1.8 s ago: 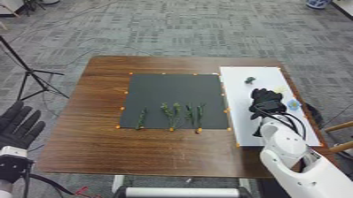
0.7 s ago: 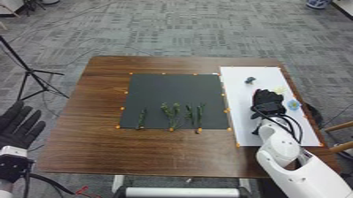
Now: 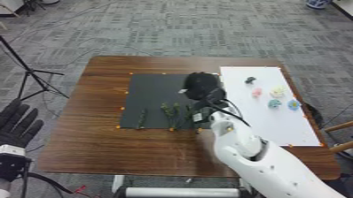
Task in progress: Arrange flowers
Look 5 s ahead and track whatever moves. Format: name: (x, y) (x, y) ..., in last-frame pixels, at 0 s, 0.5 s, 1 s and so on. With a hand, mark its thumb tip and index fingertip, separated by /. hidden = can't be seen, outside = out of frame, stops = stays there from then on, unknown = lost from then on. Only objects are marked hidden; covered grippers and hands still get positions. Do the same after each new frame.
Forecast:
white flower head: (184, 91) (137, 103) (127, 116) (124, 121) (128, 117) (132, 113) stops
left black-gloved robot hand: (0, 109)/(18, 101) (0, 107)/(25, 98) (1, 103)/(26, 95) (3, 102)/(28, 94) (1, 103)/(26, 95) (0, 104)/(25, 96) (0, 107)/(22, 99) (0, 110)/(19, 103) (0, 111)/(17, 104) stops
right black-gloved robot hand: (186, 93)/(185, 87) (140, 106)/(135, 99) (129, 118)/(124, 110) (125, 123)/(120, 112) (133, 110)/(129, 95) (142, 96)/(138, 77) (187, 91)/(185, 72) (258, 91)/(256, 76) (266, 100)/(267, 87) (270, 107)/(272, 97) (268, 109)/(268, 101)

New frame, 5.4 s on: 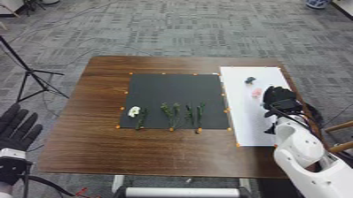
light teal flower head: hidden (206, 85) (152, 96) (146, 98) (144, 98) (144, 100) (146, 105) stops
left black-gloved robot hand: (0, 112)/(17, 105) (0, 118)/(21, 106) (2, 107)/(28, 101) (8, 108)/(34, 101) (12, 105)/(37, 98) (10, 104)/(35, 97) (7, 102)/(32, 95) (4, 102)/(26, 95) (0, 102)/(20, 95) (0, 105)/(13, 97) (0, 107)/(13, 100)
right black-gloved robot hand: (265, 106)/(265, 99) (207, 88)/(204, 81) (155, 98)/(151, 91) (149, 100)/(144, 93) (146, 101)/(142, 92) (146, 104)/(141, 92) (151, 105)/(148, 92) (169, 88)/(168, 74) (188, 71)/(189, 57) (261, 94)/(265, 82) (283, 107)/(289, 96)

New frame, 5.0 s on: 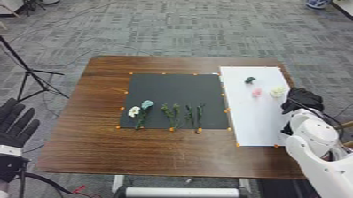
blue flower head: hidden hidden (291, 108) (269, 96) (201, 80) (175, 89) (170, 101) (171, 104) stops
right black-gloved robot hand: (283, 107)/(289, 96) (288, 113)/(293, 102) (290, 113)/(293, 104) (270, 101)/(271, 92) (203, 84)/(203, 76) (178, 92)/(175, 83) (173, 103)/(170, 94) (175, 105)/(171, 94) (197, 98)/(196, 86) (234, 85)/(237, 74) (247, 95)/(248, 80)

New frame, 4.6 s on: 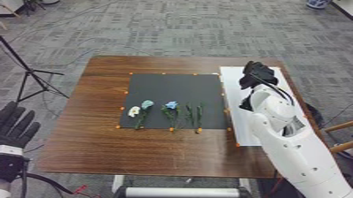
pink flower head: hidden hidden hidden hidden hidden (188, 101) (183, 106) (181, 106) (182, 107) (184, 108) (184, 108)
left black-gloved robot hand: (0, 111)/(13, 103) (0, 109)/(14, 102) (0, 109)/(14, 102) (0, 109)/(16, 102) stops
right black-gloved robot hand: (241, 83)/(245, 71) (248, 98)/(249, 83) (253, 98)/(255, 90) (231, 100)/(231, 91) (208, 101)/(207, 93) (189, 103)/(187, 95) (185, 108)/(181, 100) (184, 110)/(179, 99) (183, 110)/(179, 98) (204, 92)/(203, 77) (230, 84)/(232, 69)

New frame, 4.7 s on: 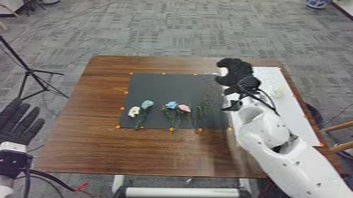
large cream flower head: (278, 92) hidden hidden hidden hidden hidden hidden (271, 107) hidden hidden hidden
left black-gloved robot hand: (0, 108)/(19, 100) (0, 109)/(16, 102) (0, 111)/(14, 103) (0, 112)/(13, 105) (0, 113)/(16, 105) (0, 113)/(18, 106) (0, 113)/(18, 106) (0, 113)/(18, 106) (0, 115)/(19, 107) stops
right black-gloved robot hand: (217, 80)/(218, 64) (240, 87)/(241, 73) (262, 94)/(265, 81) (273, 97)/(276, 86) (275, 98)/(278, 89) (277, 97)/(281, 88) (255, 83)/(261, 78) (262, 84)/(273, 71) (265, 99)/(271, 86) (260, 112)/(260, 101) (234, 102)/(231, 93)

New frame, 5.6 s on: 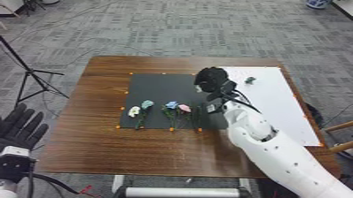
large cream flower head: (201, 88) (196, 95) (197, 101) stops
right black-gloved robot hand: (202, 90)/(196, 83) (196, 95)/(192, 88) (194, 99)/(192, 92) (192, 97)/(191, 89) (191, 97)/(192, 88) (218, 92)/(219, 80) (231, 90)/(232, 78) (238, 89)/(240, 78) (246, 88)/(248, 79) (246, 84)/(249, 76) (245, 81)/(249, 73)

